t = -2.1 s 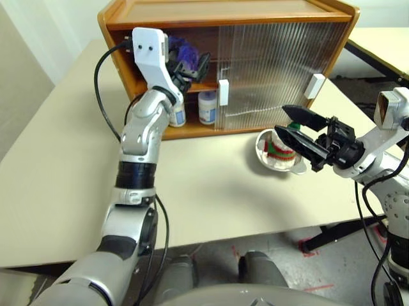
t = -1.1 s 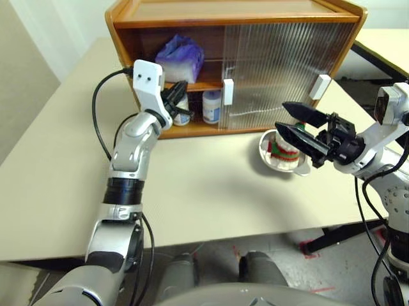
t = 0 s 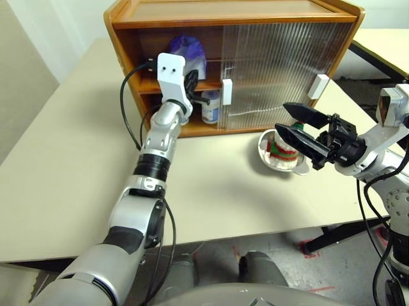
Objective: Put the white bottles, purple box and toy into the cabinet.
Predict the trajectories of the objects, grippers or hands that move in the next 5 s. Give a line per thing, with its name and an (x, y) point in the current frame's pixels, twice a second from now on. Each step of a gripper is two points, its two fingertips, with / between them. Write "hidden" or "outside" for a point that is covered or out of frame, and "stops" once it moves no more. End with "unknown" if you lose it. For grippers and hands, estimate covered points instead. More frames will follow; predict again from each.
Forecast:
purple tissue pack: (187, 59) (183, 59) (188, 60) (181, 61) (180, 61) (176, 61) (176, 61) (176, 61) (176, 61) (184, 60) (191, 59)
ribbed glass sliding door: (272, 76) (267, 75) (272, 76) (266, 76) (265, 76) (257, 75) (239, 77) (212, 79) (185, 80) (178, 80) (186, 80)
ribbed glass sliding door: (282, 76) (277, 75) (282, 76) (275, 75) (275, 75) (271, 75) (271, 75) (271, 75) (271, 75) (276, 75) (285, 76)
white plush toy with green hat: (284, 148) (281, 146) (284, 148) (280, 146) (279, 146) (277, 145) (277, 145) (277, 145) (277, 145) (280, 146) (286, 148)
left gripper: (194, 70)/(197, 71) (199, 87)/(202, 89) (248, 102)/(251, 105) (249, 95)/(252, 97) (233, 92)/(236, 94) (220, 92)/(224, 93) (204, 92)/(208, 93) (181, 93)/(185, 94) (158, 94)/(162, 94) (149, 94)/(154, 94) (179, 94)/(189, 96)

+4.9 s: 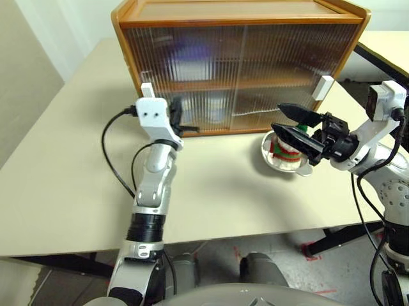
purple tissue pack: (192, 59) (186, 59) (184, 60) (181, 60) (180, 61) (180, 61) (177, 61) (175, 61) (173, 62) (167, 62) (167, 62)
ribbed glass sliding door: (187, 80) (181, 80) (179, 80) (176, 80) (174, 80) (174, 80) (171, 81) (169, 81) (167, 82) (162, 82) (162, 82)
ribbed glass sliding door: (286, 76) (280, 76) (278, 75) (276, 75) (274, 75) (273, 75) (255, 76) (229, 77) (194, 80) (178, 81) (176, 81)
white plush toy with green hat: (286, 149) (282, 147) (281, 147) (280, 146) (279, 145) (279, 145) (277, 145) (276, 145) (275, 144) stops
steel bowl with handles: (285, 152) (281, 150) (279, 150) (278, 149) (277, 149) (277, 149) (275, 149) (274, 148) (273, 148) stops
left gripper: (174, 98)/(180, 97) (201, 78)/(227, 93) (192, 83)/(213, 101) (187, 91)/(208, 110) (183, 97)/(206, 115) (182, 95)/(206, 114) (184, 93)/(208, 113) (186, 93)/(209, 113) (189, 92)/(210, 113) (189, 92)/(210, 112) (192, 90)/(214, 110)
right gripper: (271, 124)/(277, 105) (271, 124)/(280, 106) (291, 110)/(299, 99) (314, 96)/(319, 90) (322, 89)/(324, 87) (316, 88)/(319, 86) (298, 90)/(300, 87) (273, 88)/(275, 86) (242, 91)/(244, 89) (229, 90)/(231, 87) (228, 90)/(229, 87)

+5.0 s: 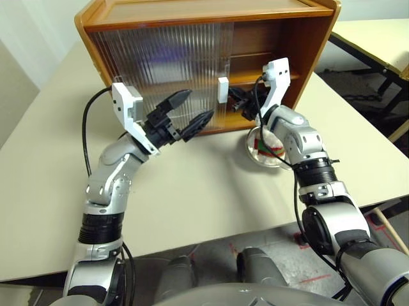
purple tissue pack: (167, 62) (169, 62) (170, 62) (174, 62) (174, 62) (174, 62) (177, 61) stops
ribbed glass sliding door: (162, 82) (163, 82) (165, 82) (168, 82) (169, 82) (169, 82) (171, 81) stops
ribbed glass sliding door: (176, 81) (179, 81) (182, 81) (183, 81) (183, 81) (185, 81) (186, 81) (192, 80) stops
white plush toy with green hat: (272, 143) (273, 144) (276, 144) (276, 144) (276, 144) (276, 144) (278, 144) (282, 144) (283, 138) (287, 111) (292, 72)
steel bowl with handles: (270, 147) (271, 148) (274, 148) (274, 149) (274, 149) (274, 149) (274, 149) (278, 149) stops
right gripper: (228, 90)/(229, 87) (247, 91)/(254, 86) (272, 91)/(285, 83) (290, 129)/(313, 119) (283, 146)/(306, 137) (281, 149)/(302, 142) (273, 146)/(294, 138) (272, 145)/(293, 138) (283, 139)/(291, 135) (291, 111)/(298, 108) (297, 72)/(304, 69)

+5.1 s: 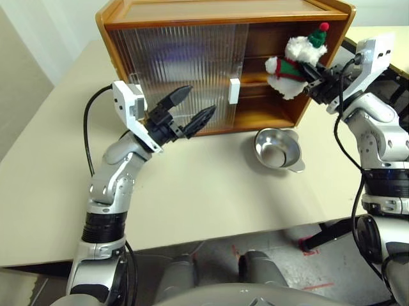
white plush toy with green hat: (293, 64) (287, 54) (272, 52) (270, 51) (267, 56) (266, 57) (263, 57) (262, 56) (265, 56) (269, 56) (269, 56)
right gripper: (298, 64)/(305, 61) (292, 53)/(299, 50) (276, 52)/(286, 48) (268, 51)/(292, 42) (275, 39)/(299, 33) (292, 84)/(313, 75) (311, 137)/(312, 131) (303, 163)/(309, 149) (296, 162)/(301, 145) (304, 165)/(308, 149) (304, 176)/(307, 160)

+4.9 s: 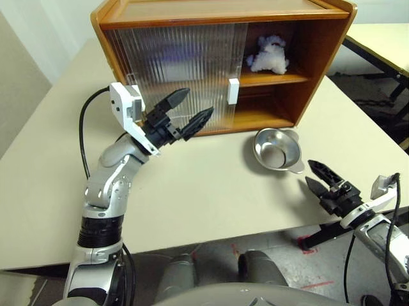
steel bowl with handles: (277, 149) (277, 149) (277, 149) (277, 149) (274, 137) (275, 126) (276, 114) (268, 111) (260, 105) (262, 105) (258, 103)
left gripper: (190, 89)/(213, 108) (189, 89)/(213, 108) (189, 89)/(213, 108) (189, 89)/(213, 108) (189, 88)/(212, 108) (188, 88)/(212, 108) (188, 88)/(211, 108) (185, 88)/(209, 109) (182, 88)/(207, 109) (178, 87)/(204, 108) (178, 89)/(203, 109)
right gripper: (305, 176)/(308, 160) (299, 175)/(301, 158) (294, 173)/(295, 155) (292, 168)/(293, 164) (290, 153)/(292, 149) (290, 141)/(292, 137) (289, 129)/(292, 126) (279, 124)/(282, 120) (269, 116)/(272, 113) (270, 114)/(273, 111) (264, 112)/(268, 108)

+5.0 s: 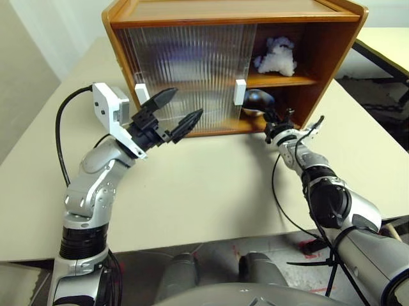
ribbed glass sliding door: (196, 79) (198, 79) (194, 79) (189, 80) (189, 80) (191, 80) (224, 78) (258, 75) (273, 75) stops
white plush toy with green hat: (277, 57) (279, 58) (275, 57) (268, 57) stops
steel bowl with handles: (258, 103) (258, 104) (255, 103) (249, 103) stops
left gripper: (178, 89)/(203, 109) (180, 88)/(206, 109) (186, 88)/(211, 109) (188, 89)/(213, 109) (188, 88)/(212, 108) (187, 87)/(212, 107) (188, 87)/(213, 107) (188, 87)/(213, 107) (189, 88)/(213, 107) (186, 90)/(210, 109) (180, 94)/(203, 111)
right gripper: (264, 112)/(268, 108) (264, 122)/(271, 103) (260, 124)/(268, 109) (242, 123)/(244, 118) (218, 111)/(220, 108) (223, 98)/(226, 96) (253, 89)/(256, 87) (283, 86)/(286, 84) (291, 87)/(298, 86) (277, 102)/(295, 98) (273, 117)/(297, 112)

